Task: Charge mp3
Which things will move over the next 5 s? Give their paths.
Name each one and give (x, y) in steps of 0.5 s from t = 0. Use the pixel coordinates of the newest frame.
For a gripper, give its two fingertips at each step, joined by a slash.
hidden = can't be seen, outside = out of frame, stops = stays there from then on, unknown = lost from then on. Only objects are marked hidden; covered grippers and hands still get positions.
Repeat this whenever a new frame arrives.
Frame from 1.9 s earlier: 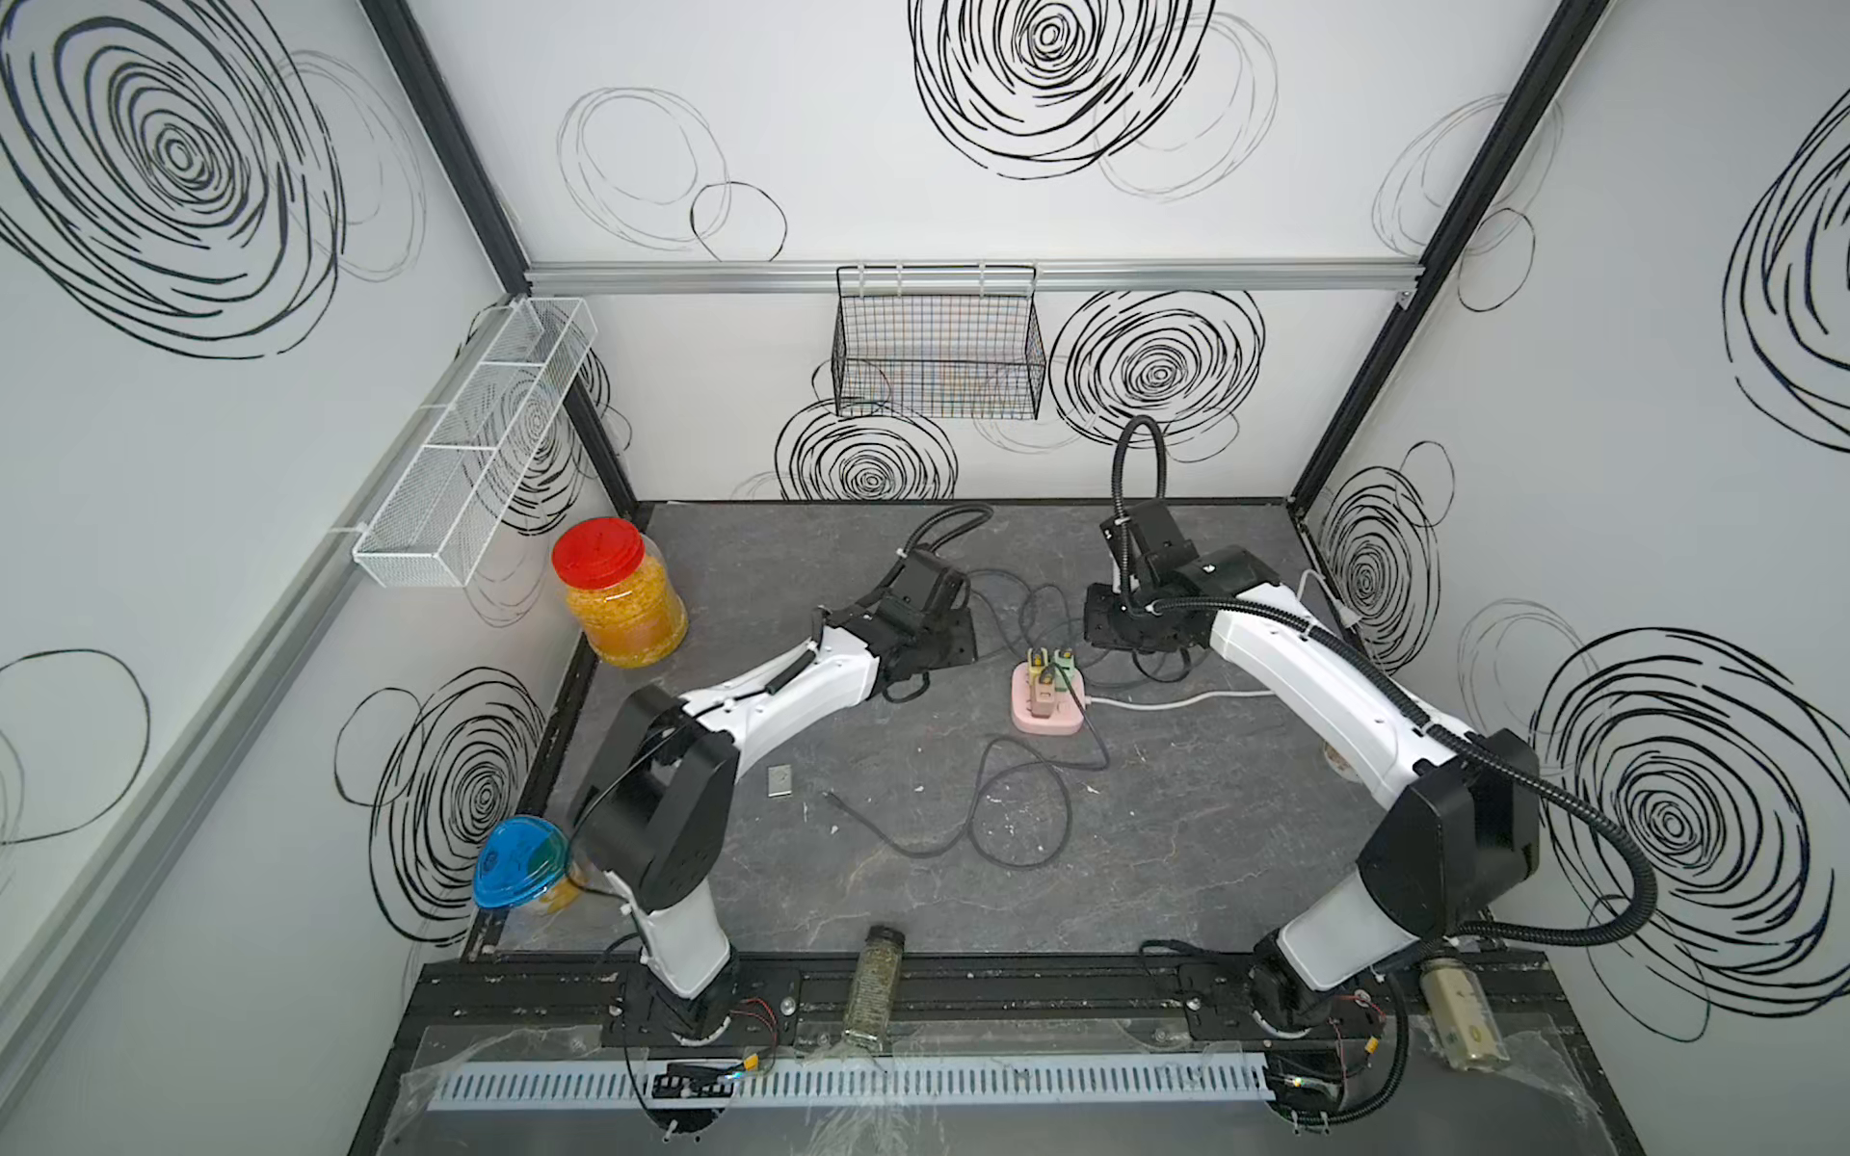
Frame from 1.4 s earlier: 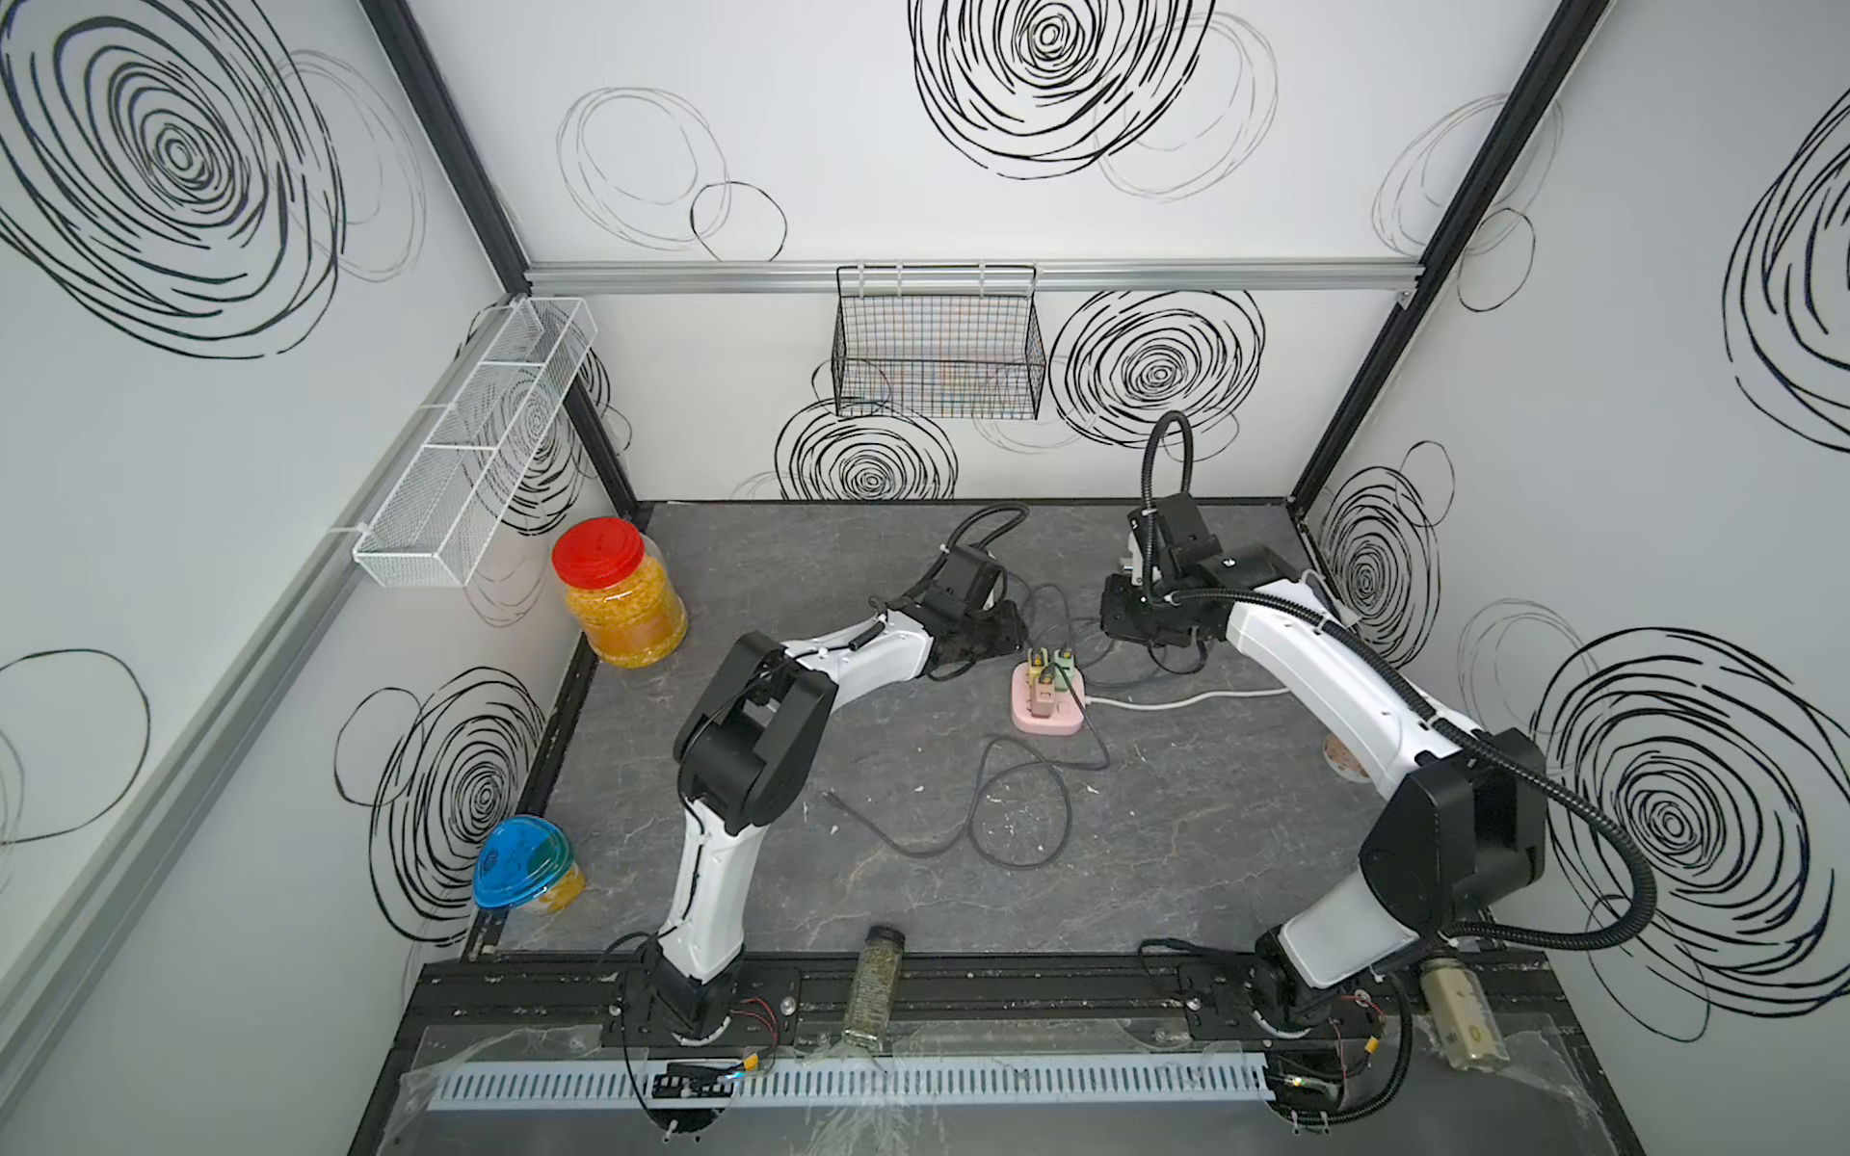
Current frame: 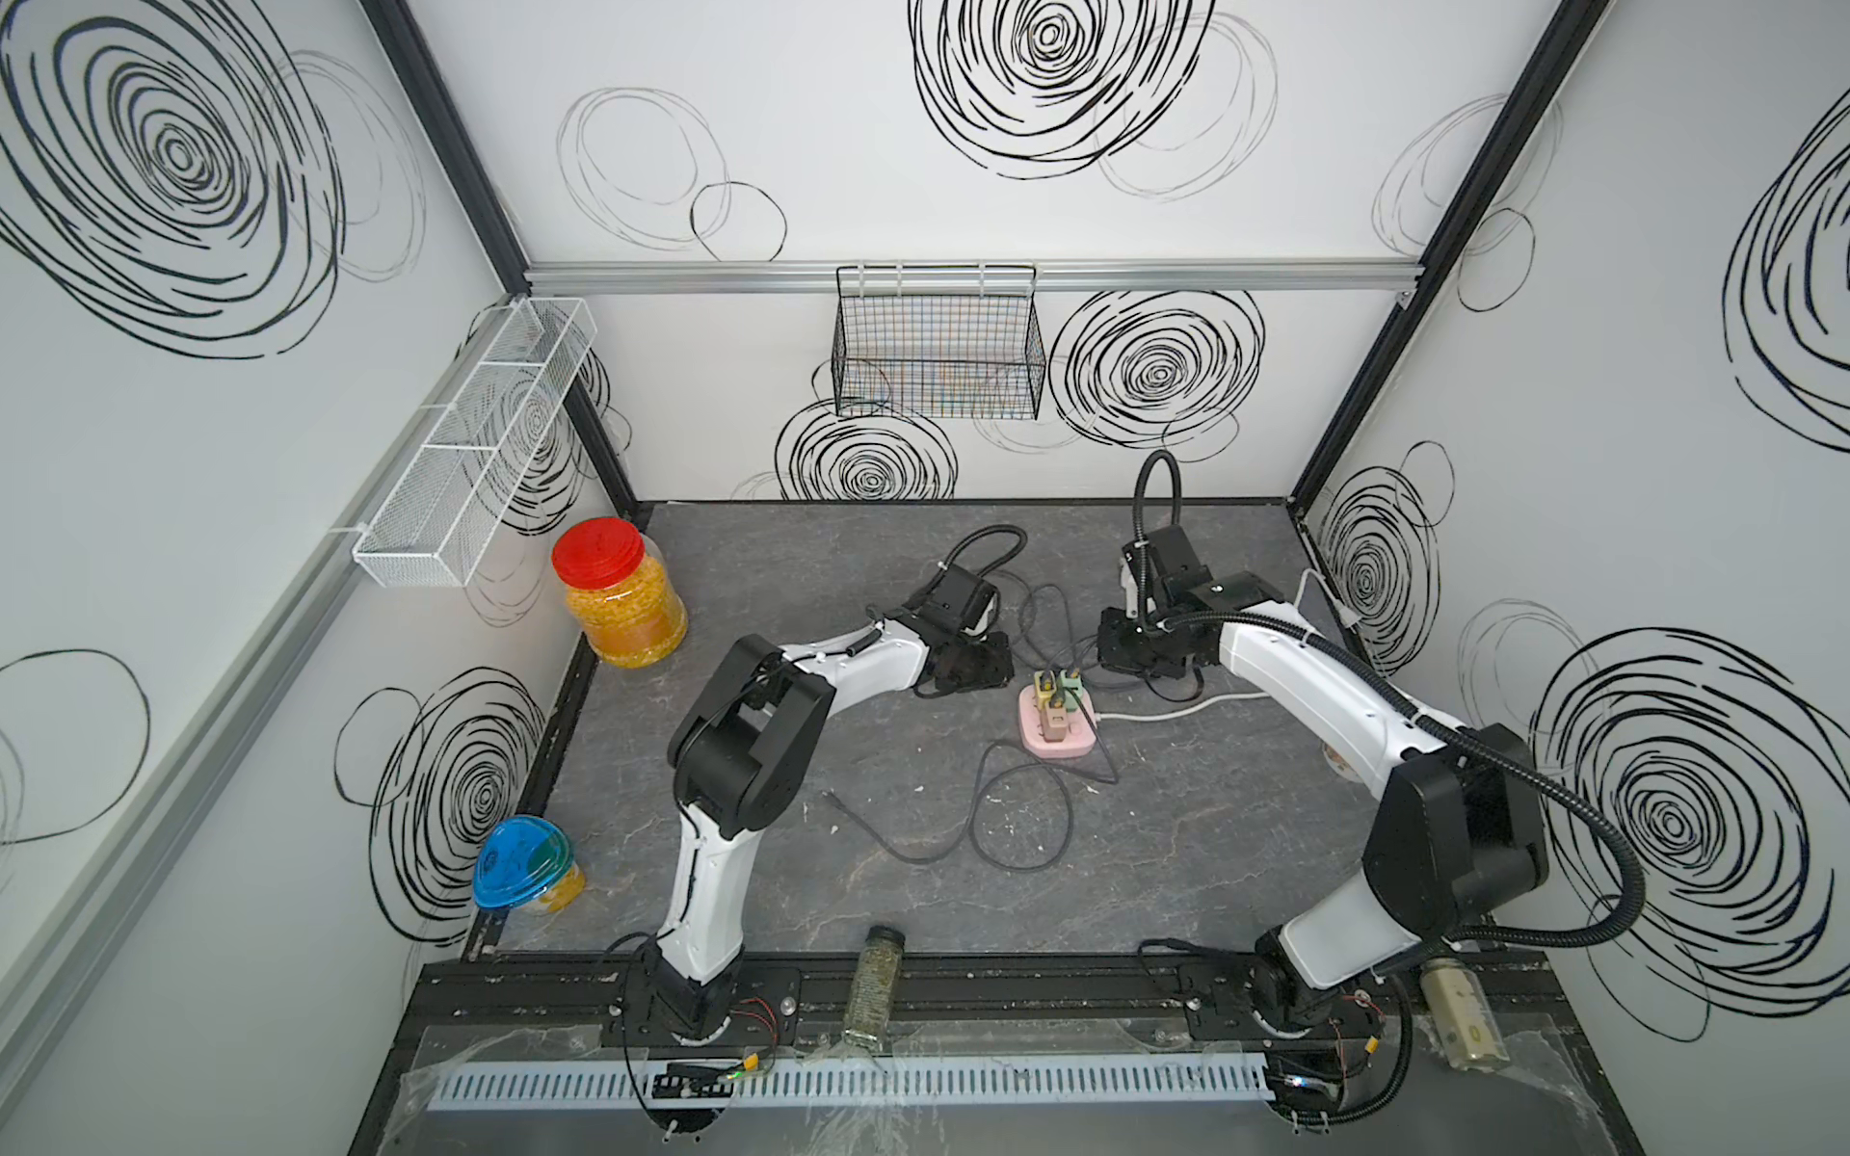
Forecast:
left gripper: (1009, 682)/(1009, 659) (1026, 673)/(1026, 650) (1039, 677)/(1039, 654) (1045, 679)/(1045, 656) (1027, 666)/(1027, 642) (994, 644)/(994, 618) (906, 741)/(897, 724) (865, 794)/(852, 780) (847, 806)/(835, 789) (844, 803)/(835, 795) (847, 717)/(841, 705)
right gripper: (1101, 665)/(1101, 639) (1072, 682)/(1072, 656) (1066, 686)/(1066, 662) (1062, 688)/(1062, 665) (1063, 681)/(1063, 657) (1067, 670)/(1067, 644) (1025, 683)/(1019, 657) (964, 709)/(953, 681) (951, 740)/(936, 708) (971, 737)/(954, 702) (948, 751)/(908, 714)

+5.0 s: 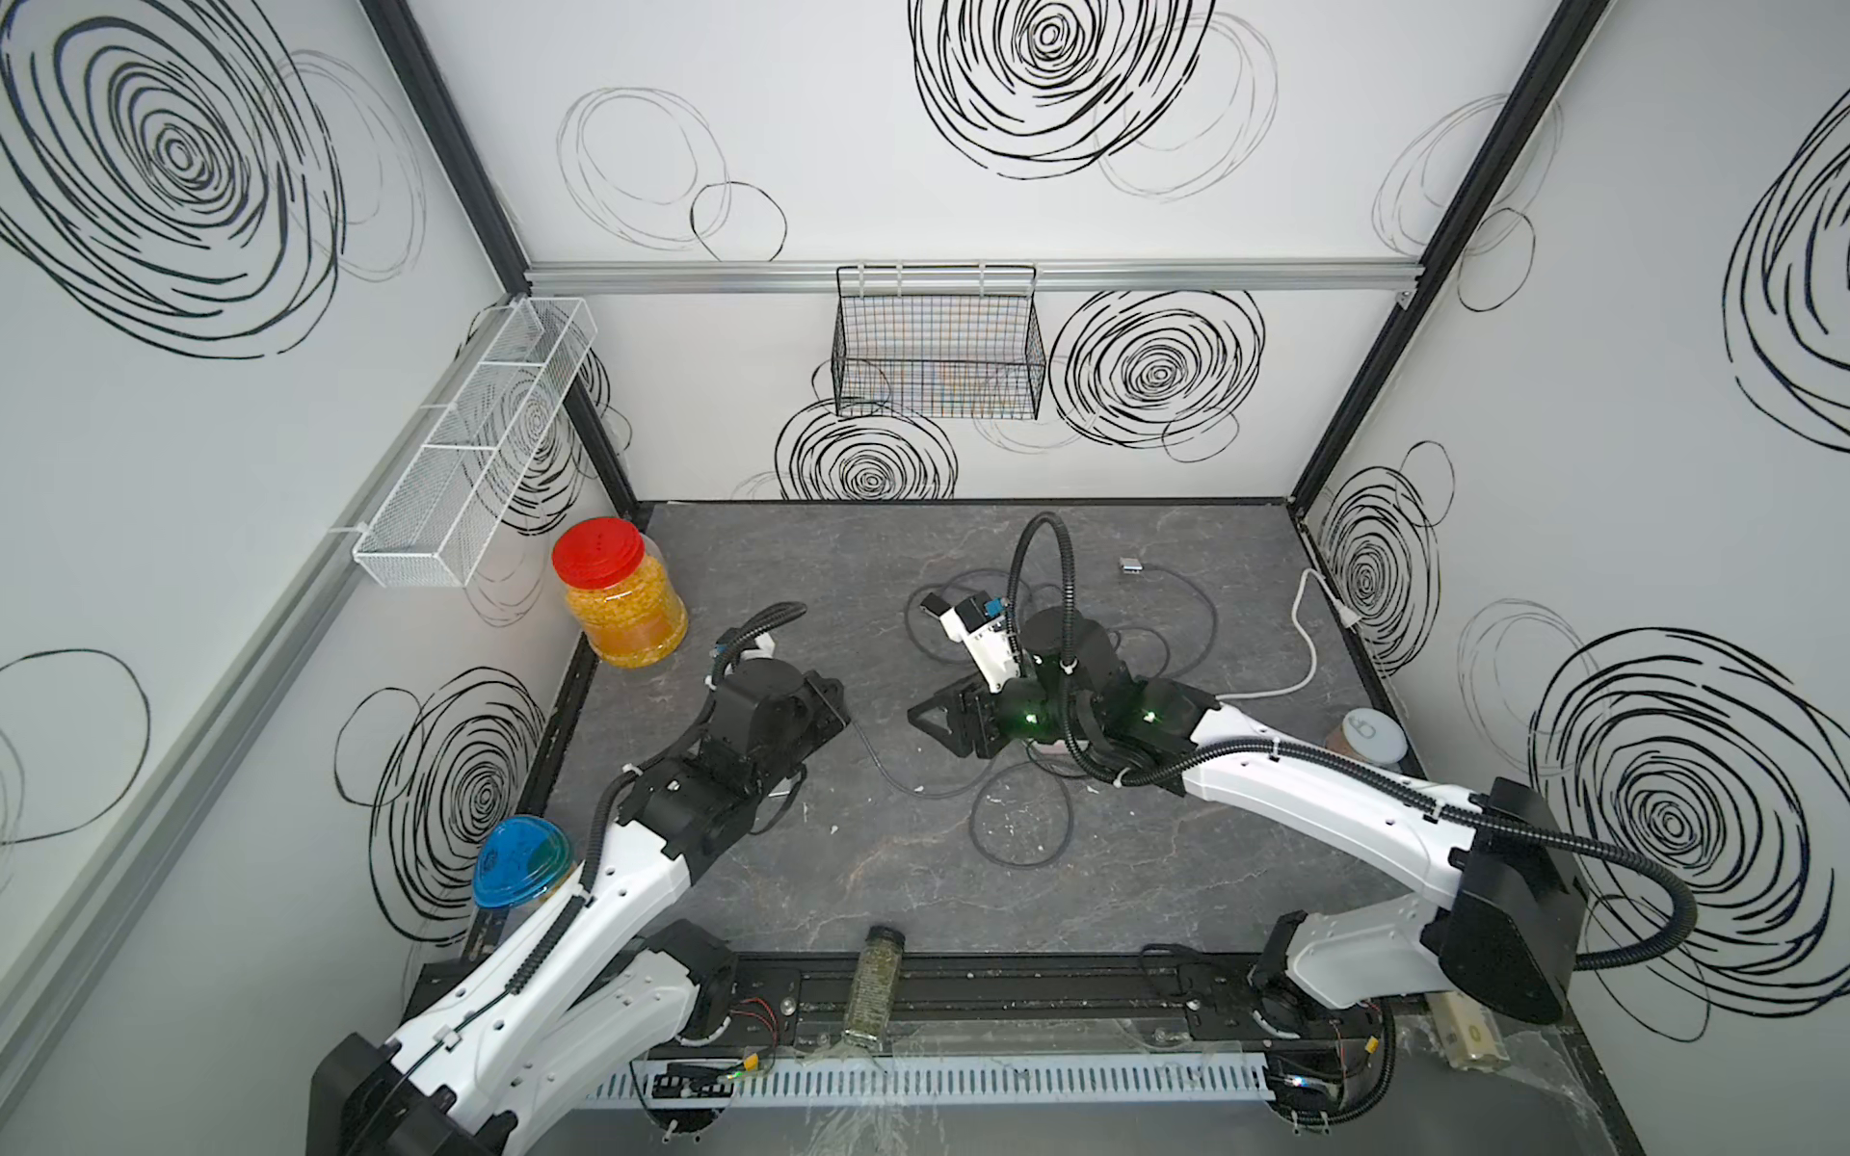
left gripper: (847, 717)/(841, 705) (872, 671)/(869, 663) (885, 654)/(882, 648) (896, 657)/(893, 651) (905, 673)/(902, 668) (907, 701)/(904, 690) (902, 719)/(899, 696) (898, 725)/(895, 696) (904, 708)/(900, 680) (922, 665)/(916, 640) (941, 621)/(933, 600)
right gripper: (948, 751)/(908, 714) (927, 753)/(881, 723) (938, 741)/(894, 706) (953, 741)/(913, 705) (966, 746)/(928, 714) (938, 748)/(914, 728) (925, 747)/(907, 727) (919, 743)/(906, 727) (925, 726)/(917, 715) (947, 692)/(939, 681) (968, 658)/(962, 647)

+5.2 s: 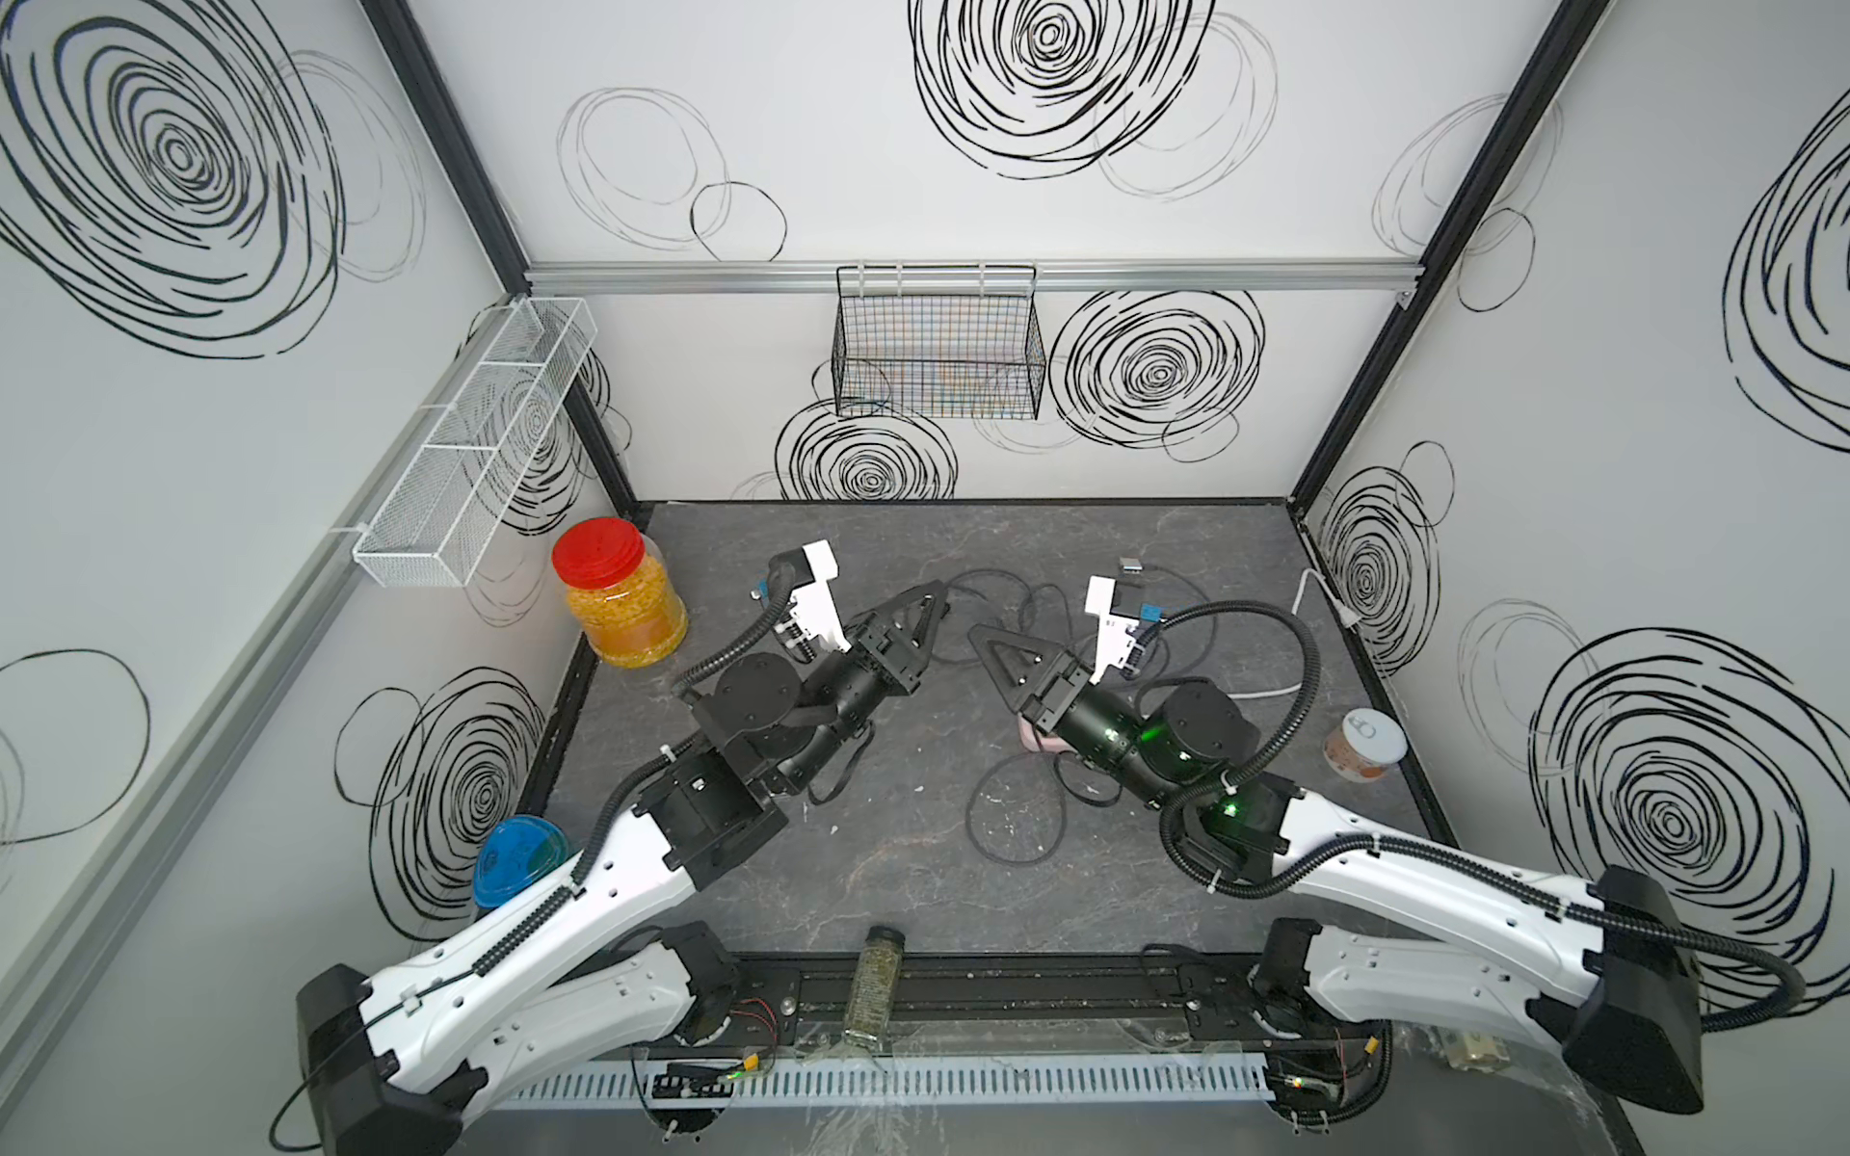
left gripper: (948, 604)/(939, 584) (948, 601)/(938, 585) (950, 598)/(938, 587) (939, 591)/(927, 581) (926, 588)/(911, 575) (968, 616)/(945, 590) (968, 615)/(945, 590) (967, 610)/(944, 588) (969, 607)/(945, 588) (981, 608)/(960, 593) (951, 651)/(933, 641)
right gripper: (977, 644)/(971, 633) (966, 619)/(965, 607) (958, 598)/(961, 586) (969, 590)/(975, 580) (983, 582)/(990, 573) (976, 587)/(985, 576) (974, 590)/(983, 579) (973, 592)/(982, 582) (974, 592)/(982, 583) (982, 591)/(990, 580) (997, 591)/(1004, 580)

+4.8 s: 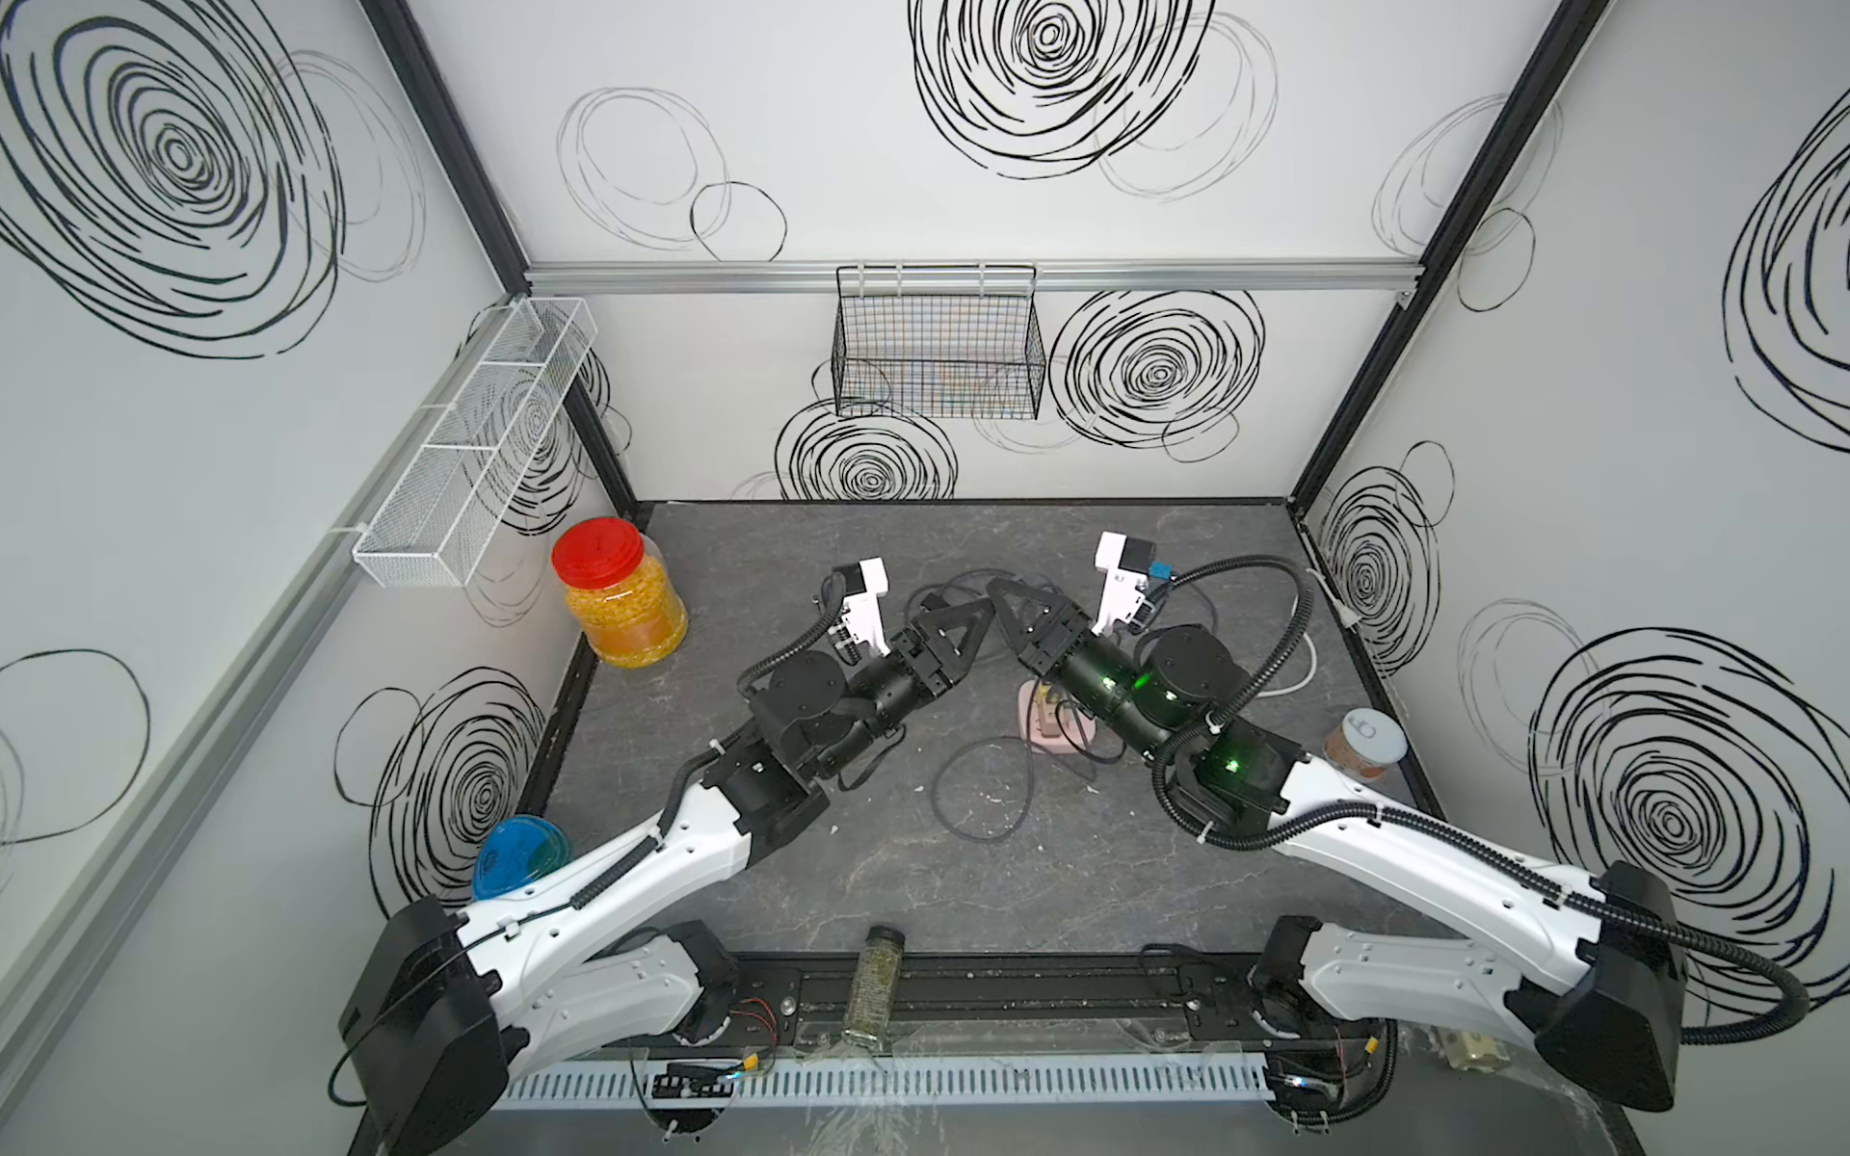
left gripper: (991, 610)/(977, 598) (890, 713)/(868, 704) (804, 792)/(772, 786) (800, 790)/(770, 784) (796, 787)/(769, 781) (793, 784)/(771, 780) (813, 758)/(797, 753) (902, 656)/(901, 641) (918, 639)/(914, 623) stops
right gripper: (989, 590)/(997, 578) (1010, 593)/(1013, 583) (1020, 595)/(1020, 587) (1017, 595)/(1017, 587) (1018, 595)/(1018, 587) (1029, 595)/(1029, 587) (1030, 594)/(1031, 585) (995, 595)/(998, 583) (968, 620)/(973, 611) (950, 628)/(956, 620) (942, 627)/(948, 618)

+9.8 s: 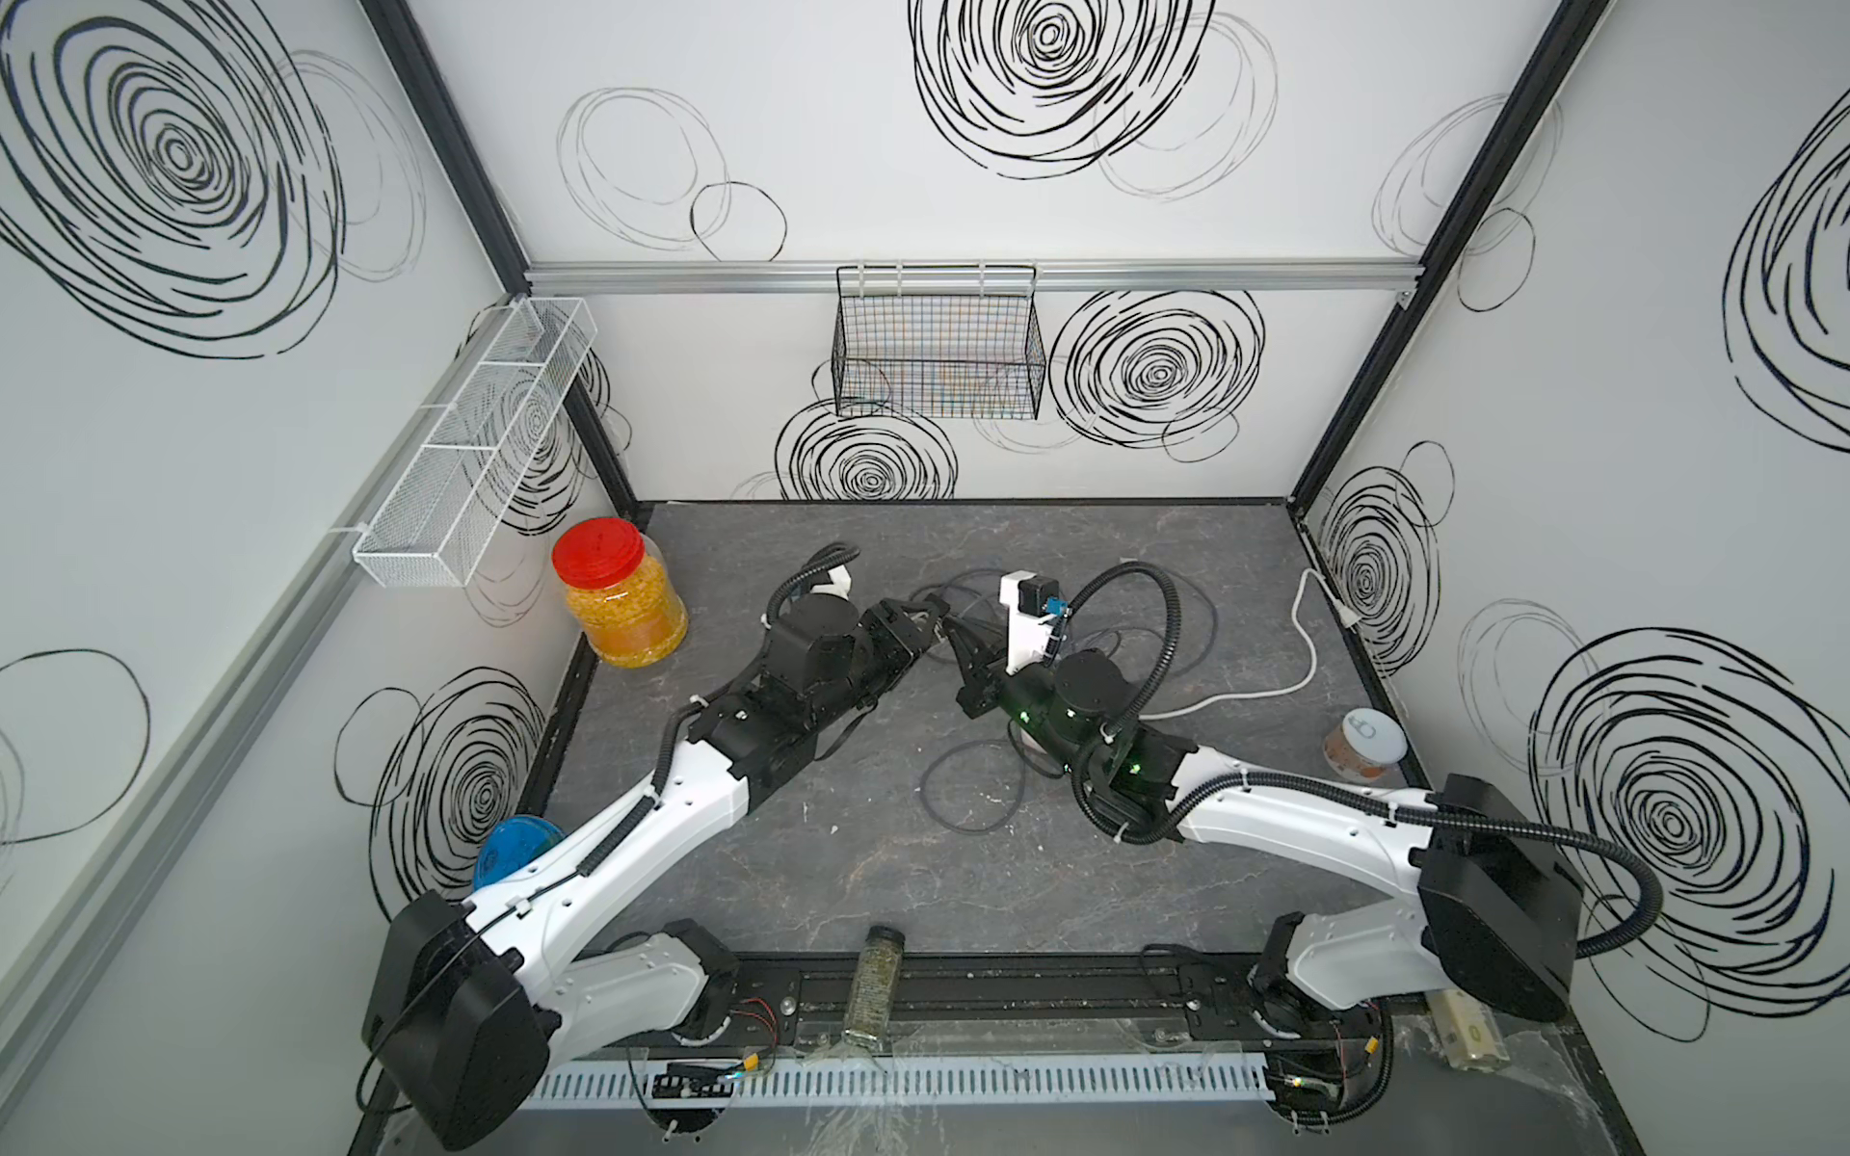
small silver mp3 player: (939, 624) (939, 635) (927, 644) (874, 632) (812, 585) (754, 516) hidden hidden hidden hidden hidden
grey charging cable: (983, 754) (983, 751) (980, 746) (974, 738) (955, 722) (929, 686) (915, 692) (915, 712) stops
left gripper: (939, 630)/(934, 613) (941, 641)/(935, 625) (928, 649)/(924, 634) (874, 635)/(870, 620) (812, 588)/(808, 570) (754, 521)/(750, 504) (708, 565)/(703, 549) (726, 654)/(719, 640) (797, 708)/(788, 695) (838, 733)/(829, 721) (830, 721)/(821, 709)
right gripper: (942, 627)/(948, 618) (942, 633)/(950, 620) (931, 646)/(952, 626) (950, 636)/(991, 613) (1017, 600)/(1052, 588) (1083, 586)/(1111, 570) (1108, 570)/(1137, 551) (1093, 568)/(1124, 546) (1082, 575)/(1111, 550) stops

